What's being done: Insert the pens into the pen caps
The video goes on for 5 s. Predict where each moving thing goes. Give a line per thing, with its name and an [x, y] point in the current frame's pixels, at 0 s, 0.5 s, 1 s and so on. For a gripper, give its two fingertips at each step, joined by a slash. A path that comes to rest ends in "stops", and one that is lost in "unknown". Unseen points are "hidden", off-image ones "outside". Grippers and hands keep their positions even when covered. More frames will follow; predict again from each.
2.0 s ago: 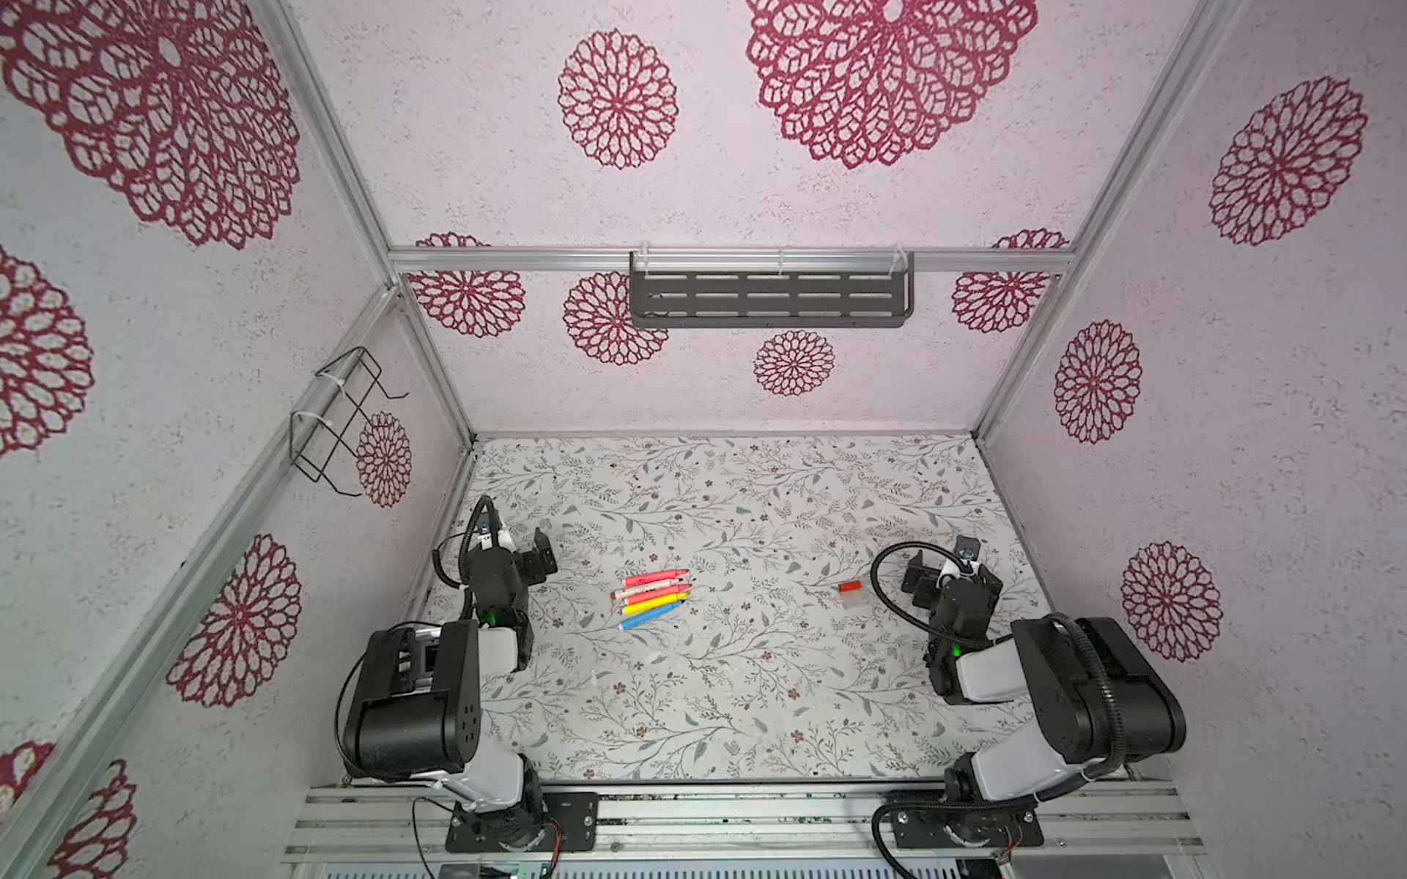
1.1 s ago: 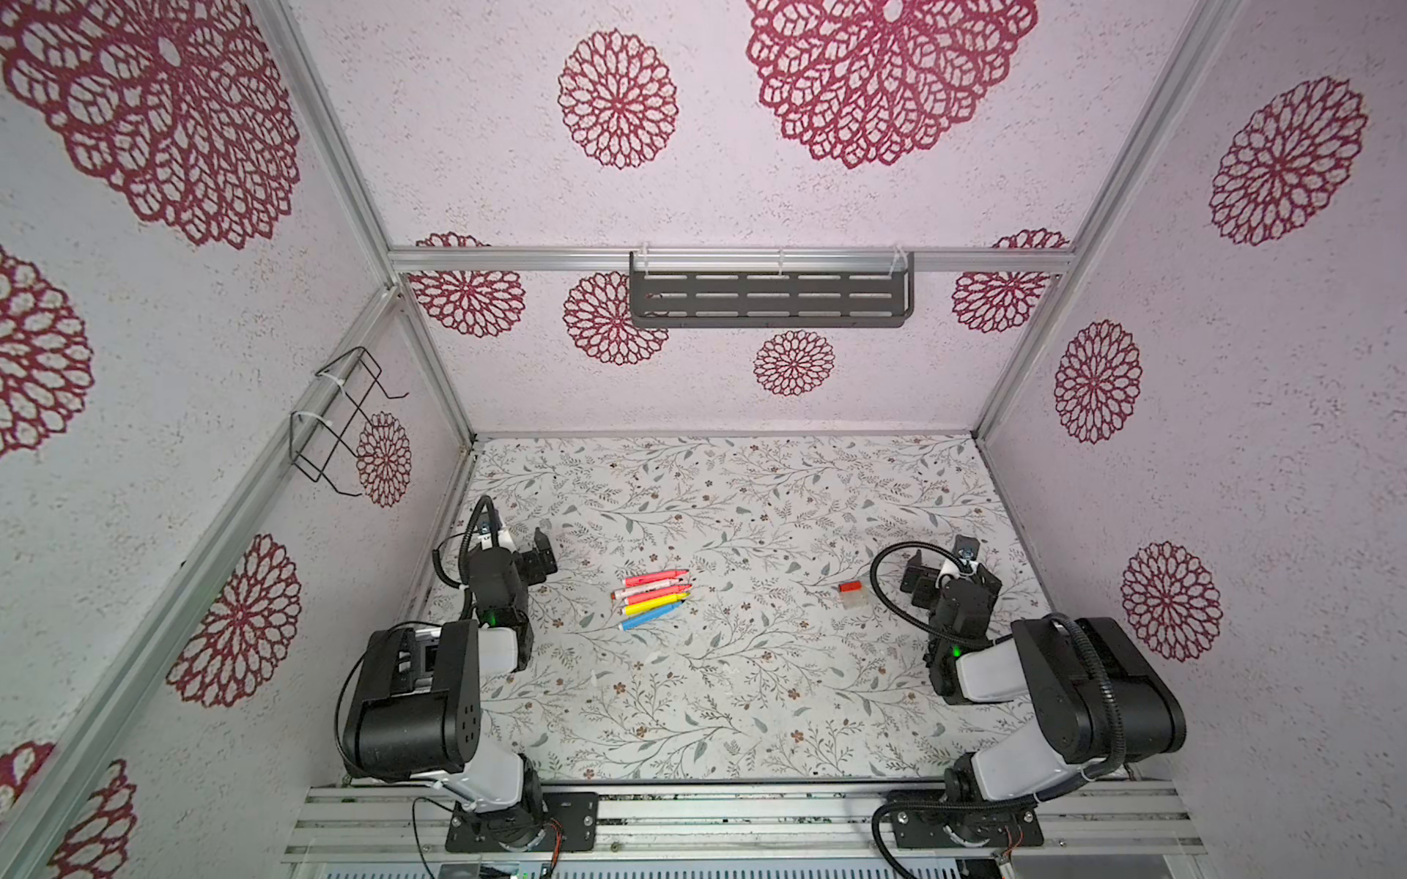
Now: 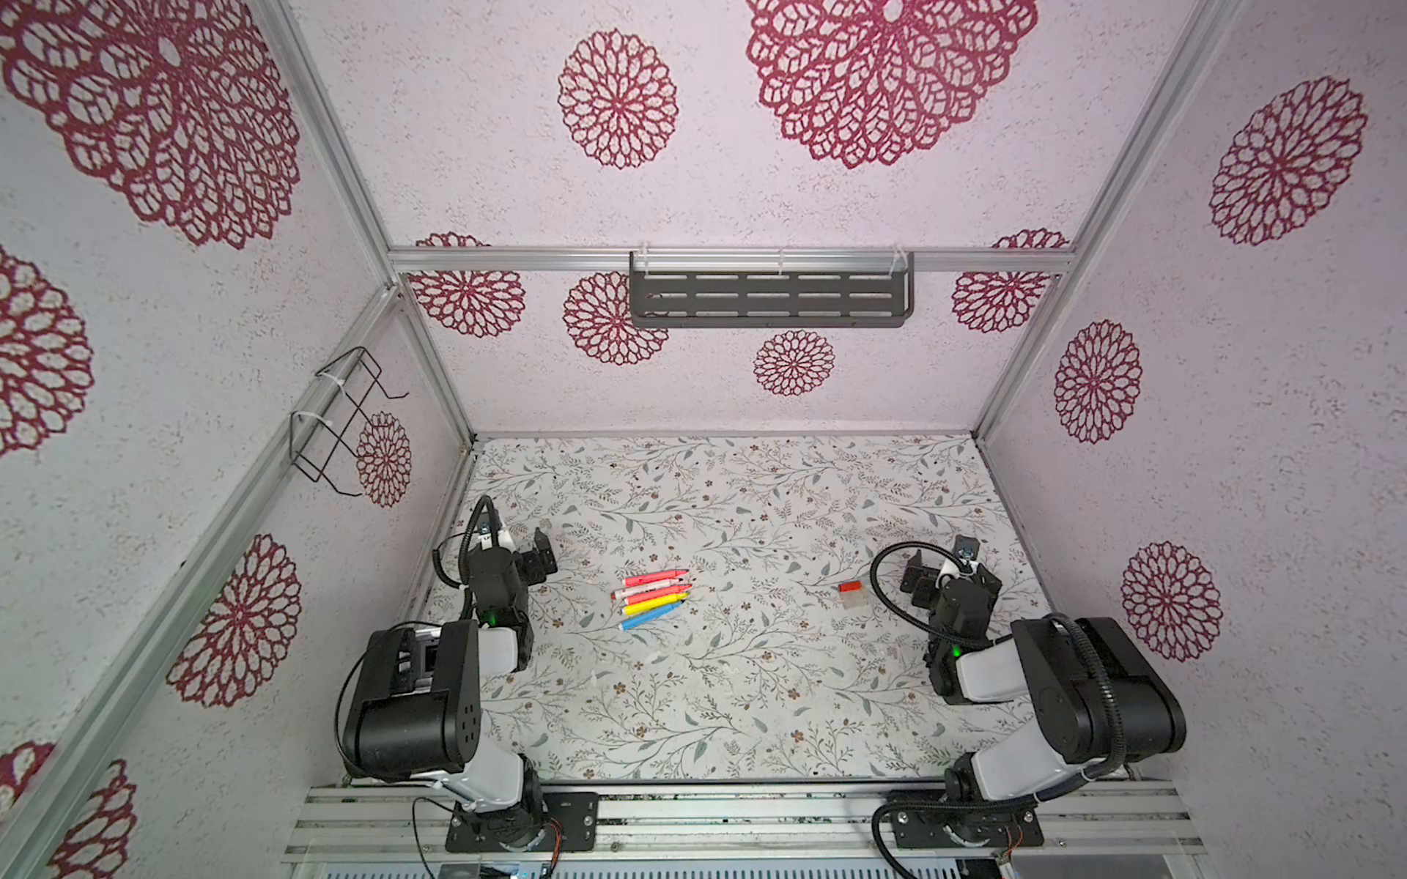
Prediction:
robot's left gripper: [484, 546]/[537, 532] [484, 546]/[537, 532] [484, 546]/[537, 532] [476, 478]/[534, 456] [585, 553]/[638, 547] [637, 579]/[669, 579] [643, 595]/[673, 597] [637, 614]/[664, 616] stops
robot's right gripper: [921, 553]/[978, 567] [921, 553]/[978, 567] [921, 553]/[979, 567] [932, 480]/[987, 498] [882, 533]/[927, 558] [870, 565]/[915, 587] [852, 584]/[893, 601] [841, 586]/[880, 600] stops

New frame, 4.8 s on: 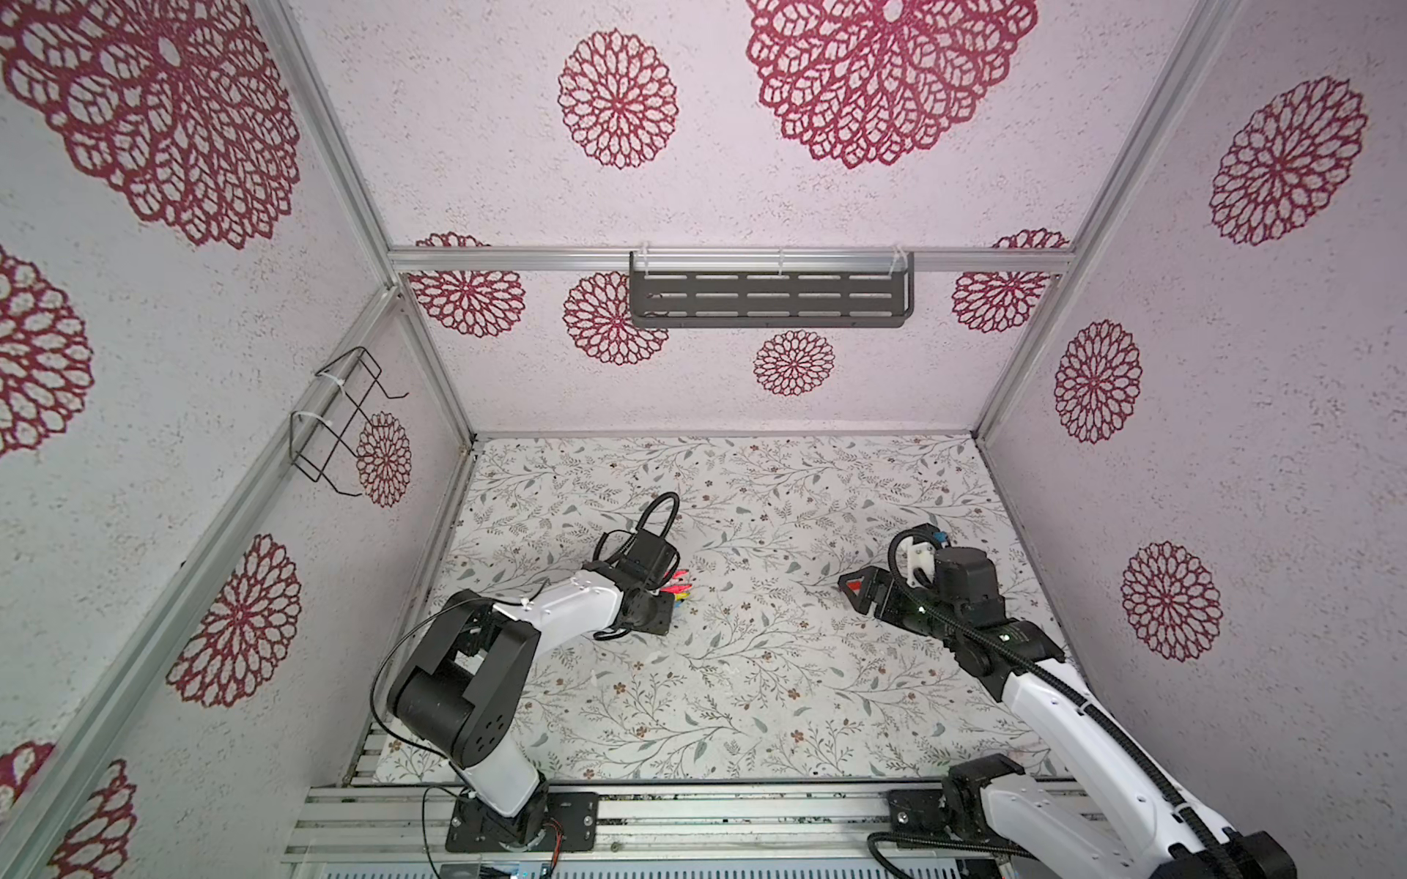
blue highlighter pen: [653, 615] [675, 632] [696, 648] [697, 647] hidden hidden hidden [741, 617] stops
robot's left gripper: [640, 616]/[664, 620] [666, 632]/[686, 638] [694, 638]/[706, 643] [708, 623]/[722, 628] [683, 641]/[702, 647] [683, 660]/[698, 665] [693, 663]/[700, 666] [723, 644]/[730, 647] [739, 641]/[746, 644] stops
robot's right gripper: [840, 581]/[877, 596] [844, 579]/[879, 593] [847, 588]/[883, 603] [845, 593]/[880, 607] [843, 592]/[877, 607] [841, 599]/[874, 615] [841, 597]/[874, 612] [808, 611]/[834, 621] [769, 606]/[787, 609] [748, 606]/[762, 609] [741, 602]/[746, 603]

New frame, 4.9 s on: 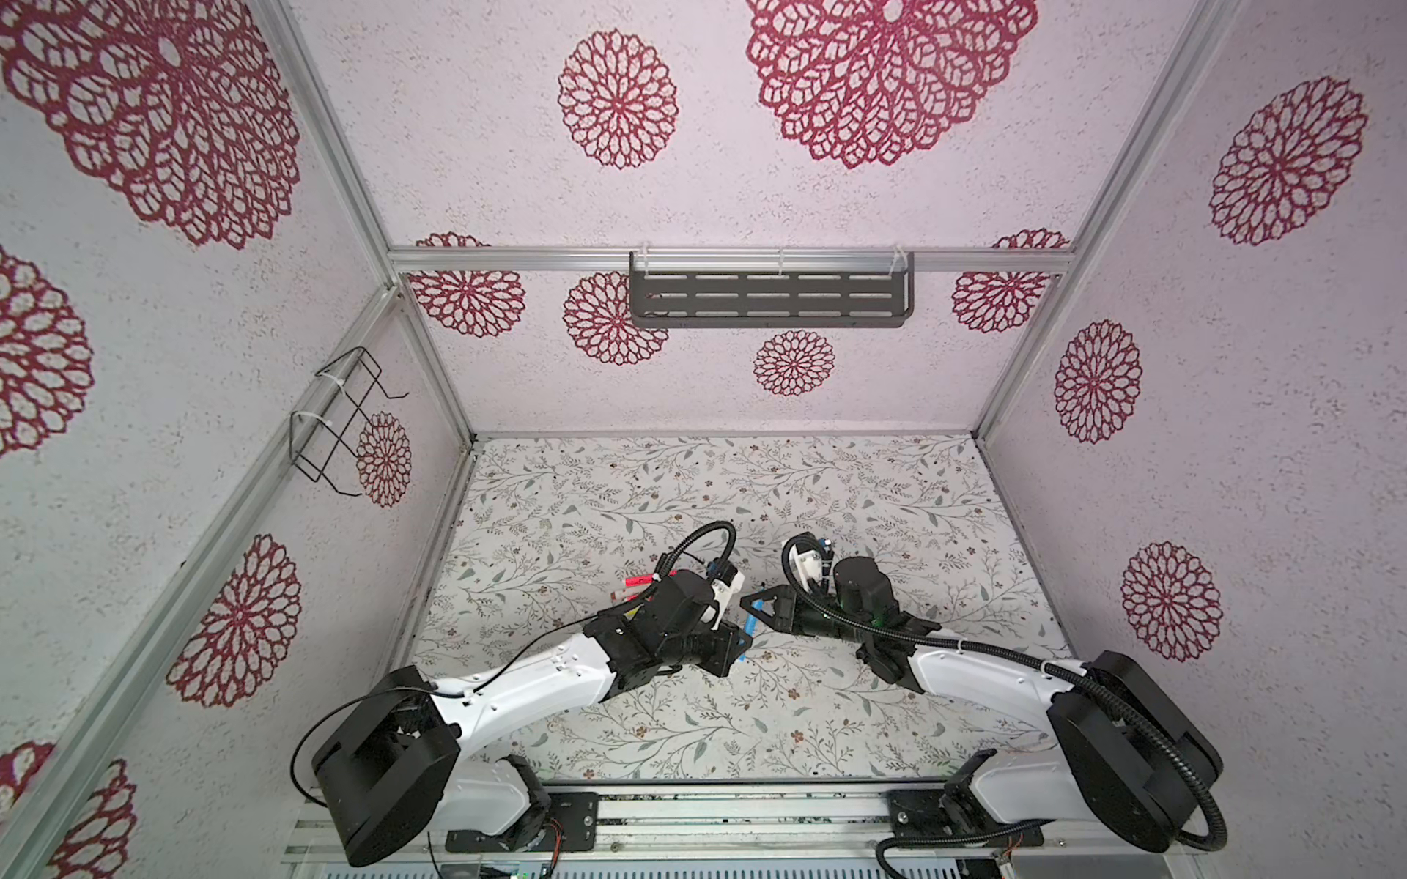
blue highlighter pen: [752, 617] [750, 616] [747, 615] [748, 615] [749, 614] [750, 613] [745, 610] [741, 607] [739, 607] [733, 615] [724, 627]
robot's right gripper: [742, 602]/[746, 603] [740, 601]/[745, 602] [740, 597]/[744, 598] [748, 592]/[763, 596] [750, 594]/[763, 597] [747, 594]/[751, 595] [744, 583]/[747, 585] [739, 586]/[742, 587] [736, 588]/[739, 589] [780, 569]/[801, 580] [853, 587]/[878, 598]

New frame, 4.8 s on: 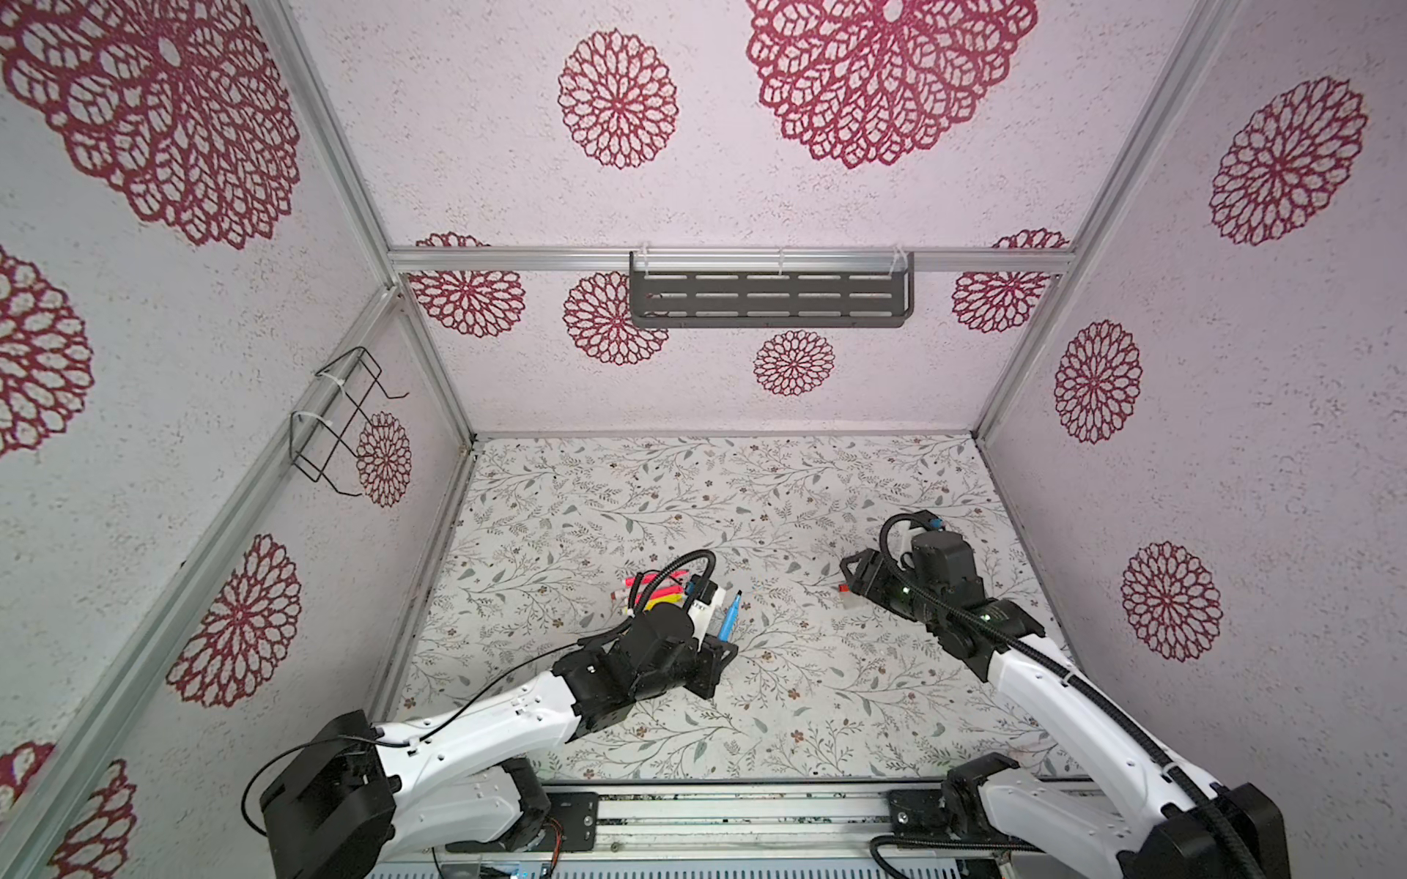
clear pen cap: [851, 602] hidden hidden hidden hidden hidden hidden hidden hidden [784, 567] [771, 565]
robot's left gripper: [728, 647]/[736, 651] [730, 657]/[737, 662] [724, 661]/[731, 665] [722, 657]/[729, 661] [720, 656]/[728, 661] [721, 657]/[728, 661] [721, 657]/[728, 661] [718, 655]/[725, 659] [715, 652]/[722, 656] [717, 658]/[724, 661] [754, 658]/[761, 662]
robot's right gripper: [842, 563]/[871, 579] [851, 593]/[874, 600] [845, 593]/[867, 597] [839, 589]/[861, 594] [838, 594]/[858, 598] [843, 598]/[865, 599] [842, 608]/[860, 608] [842, 608]/[852, 607] [812, 591]/[820, 590] [786, 562]/[790, 562] [774, 553]/[777, 553]

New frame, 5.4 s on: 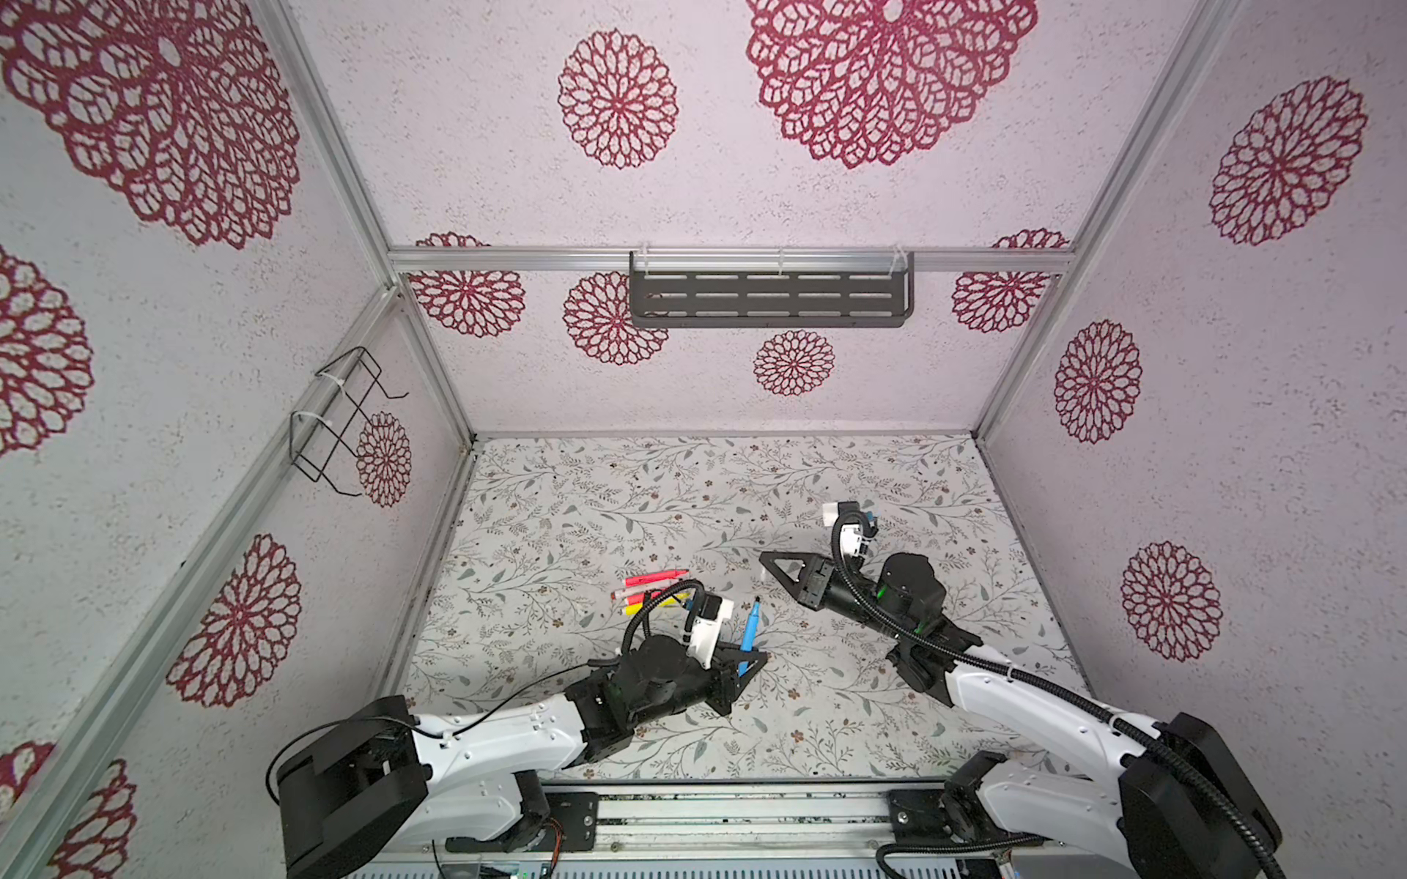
clear pen cap: [761, 567] [757, 578] [756, 578] [758, 576] [753, 581] stops
robot's right gripper: [762, 557]/[764, 557] [759, 569]/[761, 569] [757, 570]/[760, 570] [761, 565]/[764, 565] [754, 570]/[756, 570] [746, 580]/[748, 579] [747, 599]/[753, 593] [770, 587]/[787, 573] [746, 570]/[759, 563] [745, 579]/[751, 575] [742, 581]/[746, 579]

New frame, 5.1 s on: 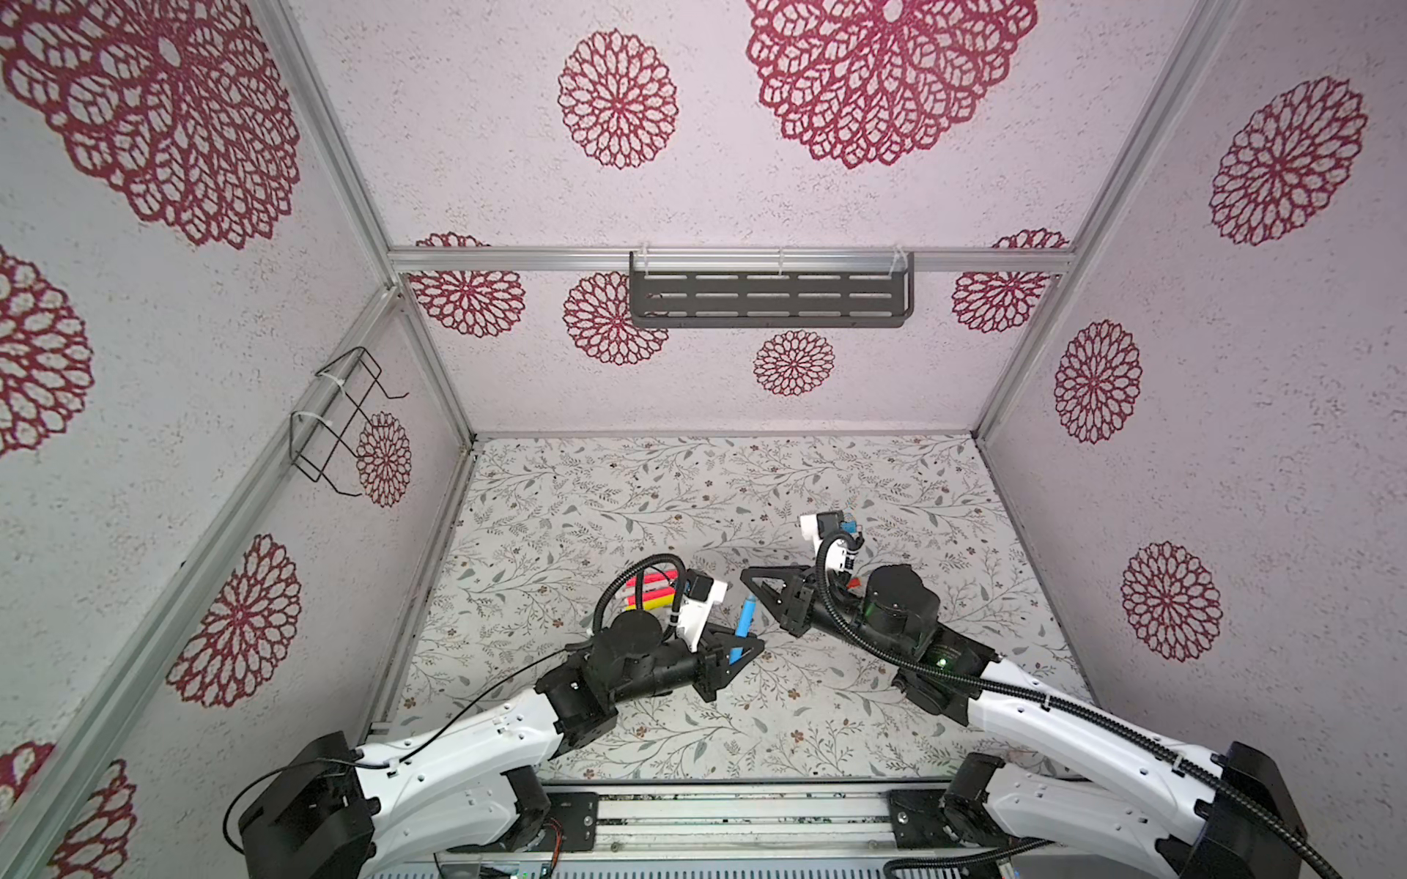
blue highlighter pen: [743, 626] [732, 624] [725, 620] [717, 617] [708, 583] [728, 590] [744, 597] [749, 596] [772, 584] [821, 556] [825, 532]
clear pen cap: [750, 589] [743, 587] [734, 582] [725, 580] [713, 545] [734, 547] [753, 555] [758, 552] [779, 556] [823, 578] [829, 558]
robot's left gripper: [755, 636]/[761, 641] [749, 634]/[752, 638] [740, 631]/[745, 635] [732, 629]/[736, 632] [725, 593]/[730, 597] [751, 608]/[755, 615] [772, 613]/[775, 621] [773, 614]/[777, 622] [721, 579]/[759, 601] [668, 605]/[709, 613] [662, 610]/[701, 617]
robot's right gripper: [740, 578]/[745, 576] [732, 577]/[737, 574] [723, 576]/[727, 574] [714, 574]/[719, 572] [713, 611]/[736, 596] [755, 610]/[767, 580] [759, 611]/[769, 585] [739, 602]/[743, 591] [762, 565]/[766, 561] [824, 531]/[831, 531] [822, 504]/[828, 504]

